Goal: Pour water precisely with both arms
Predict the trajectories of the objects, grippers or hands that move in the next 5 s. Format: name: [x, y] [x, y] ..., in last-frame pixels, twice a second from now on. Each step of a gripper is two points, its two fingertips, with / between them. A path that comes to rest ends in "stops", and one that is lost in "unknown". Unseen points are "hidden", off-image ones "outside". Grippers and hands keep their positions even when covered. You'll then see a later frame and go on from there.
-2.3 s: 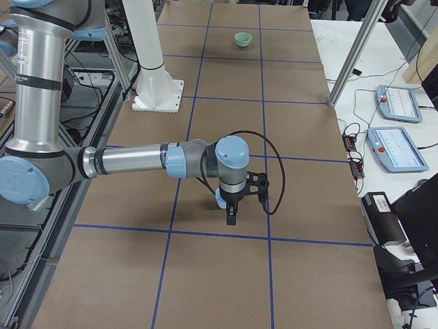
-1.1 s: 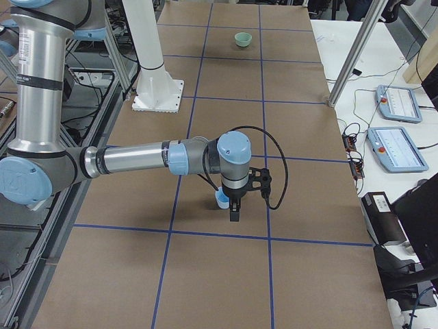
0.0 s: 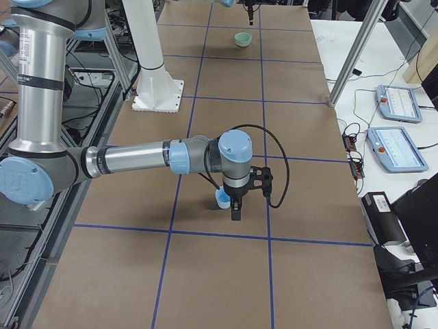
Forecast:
pale green bowl: [243, 39] [243, 39] [243, 39] [243, 39] [244, 35] [246, 41] [248, 61] [250, 81] [250, 89] [250, 93] [249, 96]
robot's left gripper: [250, 21]/[250, 26] [245, 29]/[245, 33] [243, 33]/[242, 37] [242, 36]/[241, 37] [241, 35]/[241, 35] [248, 27]/[248, 27] [250, 44]/[250, 45] [247, 76]/[247, 76] [246, 87]/[246, 88] [245, 90]/[245, 90] [244, 87]/[248, 92]

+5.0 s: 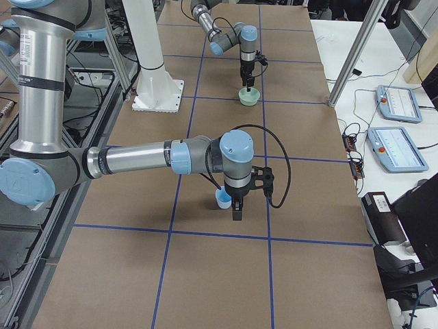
robot's left gripper: [244, 87]/[248, 92] [251, 68]/[258, 74] [251, 54]/[258, 59] stops
robot's right gripper: [238, 193]/[238, 217] [243, 187]/[244, 210] [237, 180]/[236, 203] [220, 179]/[214, 200] [219, 166]/[212, 185] [216, 166]/[207, 184] [213, 170]/[205, 187] [210, 181]/[201, 196] [212, 185]/[202, 200] [216, 186]/[207, 201] [220, 184]/[212, 200]

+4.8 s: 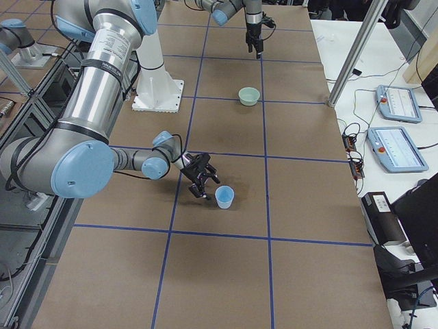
light blue cup: [224, 197] [224, 197] [224, 197] [224, 197] [224, 197] [224, 197] [225, 197] [226, 198] [229, 197] [240, 191] [251, 184]
robot's right gripper: [219, 184]/[211, 199] [222, 187]/[214, 202] [223, 190]/[215, 205] [223, 194]/[215, 209] [224, 195]/[216, 210] [226, 195]/[218, 210] [228, 194]/[221, 209] [231, 195]/[223, 209] [233, 198]/[225, 211] [238, 197]/[233, 209] [252, 190]/[249, 203]

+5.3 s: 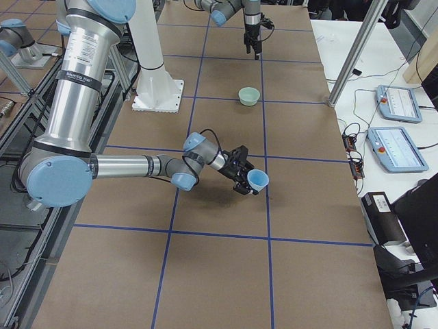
light blue cup: [257, 181] [267, 151] [276, 122] [271, 96] [262, 92] [254, 89] [249, 90] [244, 92] [239, 93] stops
robot's left gripper: [248, 55]/[255, 61] [246, 52]/[253, 58] [243, 48]/[248, 55] [243, 42]/[245, 48] [244, 38]/[246, 45] [245, 37]/[247, 44] stops
robot's right gripper: [259, 181]/[257, 194] [273, 157]/[275, 169] [274, 122]/[280, 133] [266, 97]/[275, 106] [262, 87]/[271, 94] [250, 91]/[259, 96] [241, 96]/[250, 101] [235, 95]/[244, 99] [236, 93]/[245, 97] [236, 91]/[245, 94] [234, 95]/[243, 98]

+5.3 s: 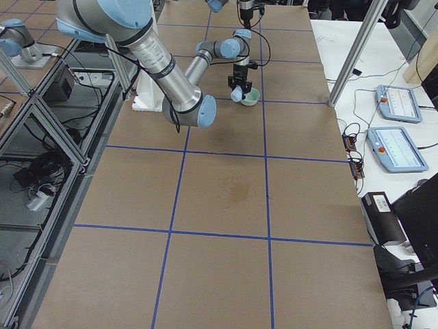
light blue cup: [237, 94] [250, 90] [263, 87] [272, 96] [270, 136] [265, 165] [255, 179] [249, 188] [249, 194] stops
robot's right gripper: [233, 96]/[243, 100] [237, 91]/[246, 95] [258, 80]/[266, 85] [275, 98]/[280, 104] [281, 141]/[279, 150] [268, 167]/[262, 177] [258, 178]/[252, 189] [256, 191]/[250, 202] [255, 194]/[249, 206] stops

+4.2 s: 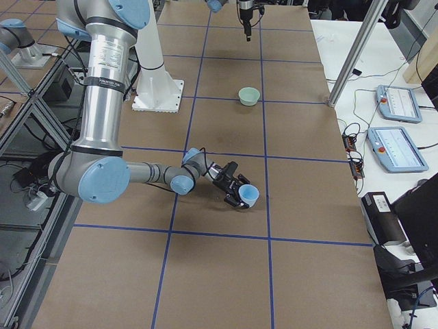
robot's left gripper: [245, 35]/[247, 42] [245, 35]/[247, 42] [245, 35]/[247, 42] [245, 35]/[247, 42] [245, 35]/[247, 42] [246, 35]/[248, 42] [241, 50]/[245, 55] [241, 71]/[245, 76] [246, 84]/[251, 90] [246, 87]/[250, 94] [245, 92]/[247, 95]
robot's right gripper: [255, 196]/[249, 207] [255, 194]/[249, 207] [254, 191]/[247, 207] [252, 180]/[245, 196] [245, 174]/[238, 191] [245, 166]/[241, 182] [253, 179]/[252, 197] [254, 196]/[256, 217] [255, 201]/[259, 225] stops

